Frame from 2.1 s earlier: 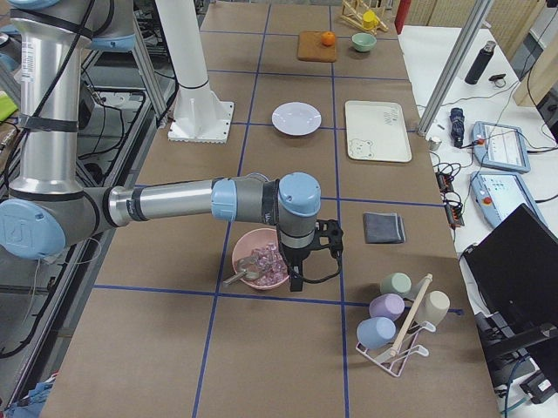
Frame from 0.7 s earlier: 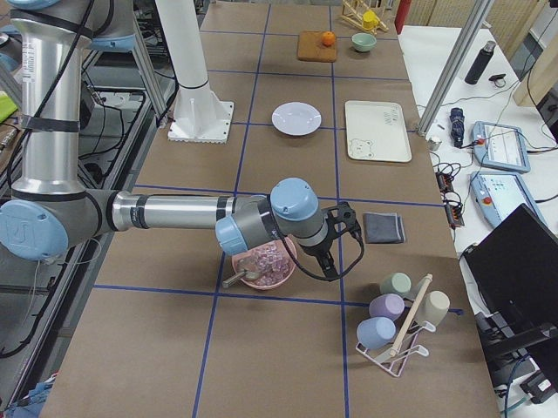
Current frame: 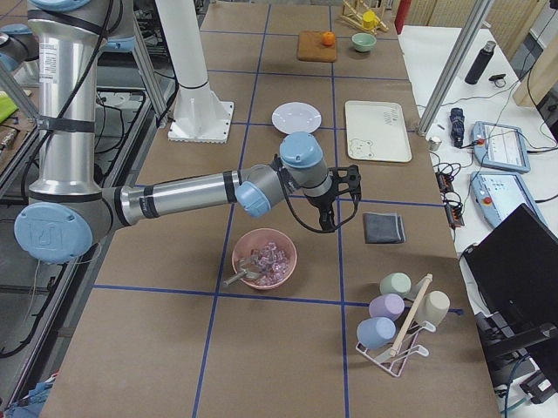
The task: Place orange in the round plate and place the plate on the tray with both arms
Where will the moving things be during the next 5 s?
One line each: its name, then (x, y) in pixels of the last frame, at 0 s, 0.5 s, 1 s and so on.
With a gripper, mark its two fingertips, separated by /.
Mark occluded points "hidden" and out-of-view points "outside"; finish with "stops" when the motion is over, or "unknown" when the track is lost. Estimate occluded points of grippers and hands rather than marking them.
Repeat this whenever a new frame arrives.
orange: (328, 38) (328, 38) (328, 38) (328, 38) (328, 38) (328, 38) (329, 38) (320, 62) (308, 95) (302, 108) (297, 118)
robot's left gripper: outside/(330, 1) (335, 14)/(330, 21) (334, 29)/(330, 37) (330, 35)/(326, 43) (329, 39)/(325, 46) (331, 41)/(327, 47) (332, 38)/(330, 43) (321, 64)/(320, 69) (304, 95)/(305, 102) (296, 111)/(297, 120) (297, 109)/(297, 120)
robot's right gripper: (331, 200)/(333, 228) (327, 190)/(327, 212) (324, 179)/(322, 199) (322, 177)/(321, 197) (322, 178)/(320, 198) (322, 177)/(320, 197) (322, 165)/(323, 185) (317, 142)/(322, 162) (309, 138)/(312, 156) (300, 135)/(300, 152) (295, 135)/(295, 151)

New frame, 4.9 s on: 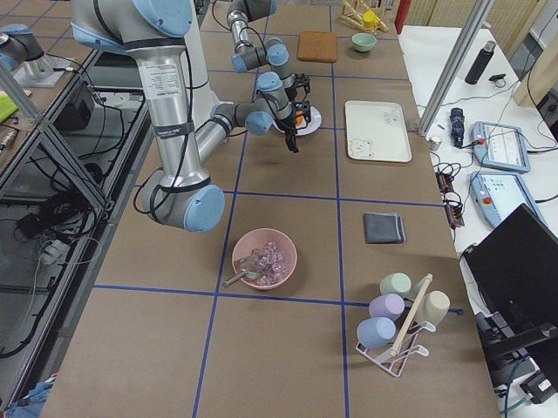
robot's left gripper: (294, 113)/(294, 124) (313, 83)/(312, 92) (342, 34)/(336, 43) outside outside outside stops
robot's right gripper: (296, 135)/(297, 152) (291, 130)/(289, 147) (284, 123)/(277, 140) (283, 120)/(274, 136) (287, 119)/(276, 135) (287, 121)/(277, 135) (285, 126)/(278, 136) (285, 125)/(278, 135) (284, 126)/(280, 133) (285, 125)/(282, 130) (287, 116)/(285, 119)

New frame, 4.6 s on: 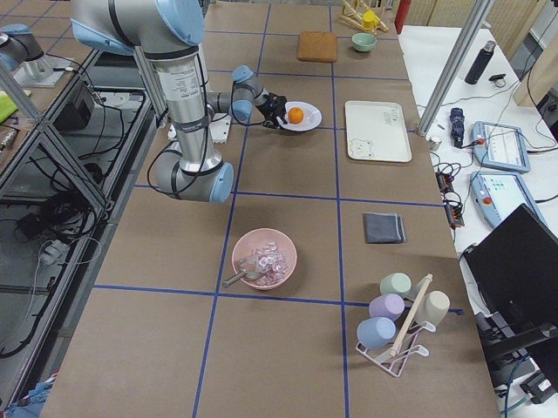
orange: (296, 115) (299, 112) (302, 111) (303, 110) (303, 106) (303, 103) (311, 100) (337, 101) (360, 104) (375, 111) (391, 118)
white round plate: (298, 116) (300, 114) (302, 113) (302, 112) (302, 108) (303, 105) (310, 103) (334, 102) (355, 103) (371, 110) (387, 117)
robot's right gripper: (286, 124)/(283, 129) (287, 115)/(286, 118) (289, 114)/(288, 116) (291, 111)/(290, 112) (292, 108)/(291, 109) (292, 104)/(292, 105) (295, 97)/(295, 98) (317, 94)/(316, 96) (351, 103)/(350, 103) (371, 110)/(370, 110) (373, 111)/(372, 112)

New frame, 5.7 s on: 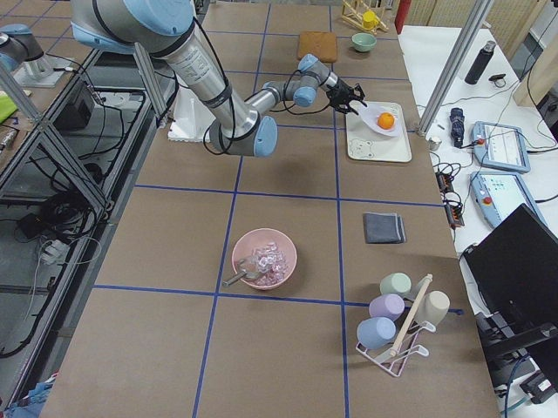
robot's right gripper: (365, 108)/(359, 114) (354, 95)/(341, 111) (349, 96)/(336, 113) (342, 126)/(337, 143) (345, 165)/(351, 182) (340, 212)/(348, 236) (304, 267)/(310, 297) (281, 284)/(283, 316) stops

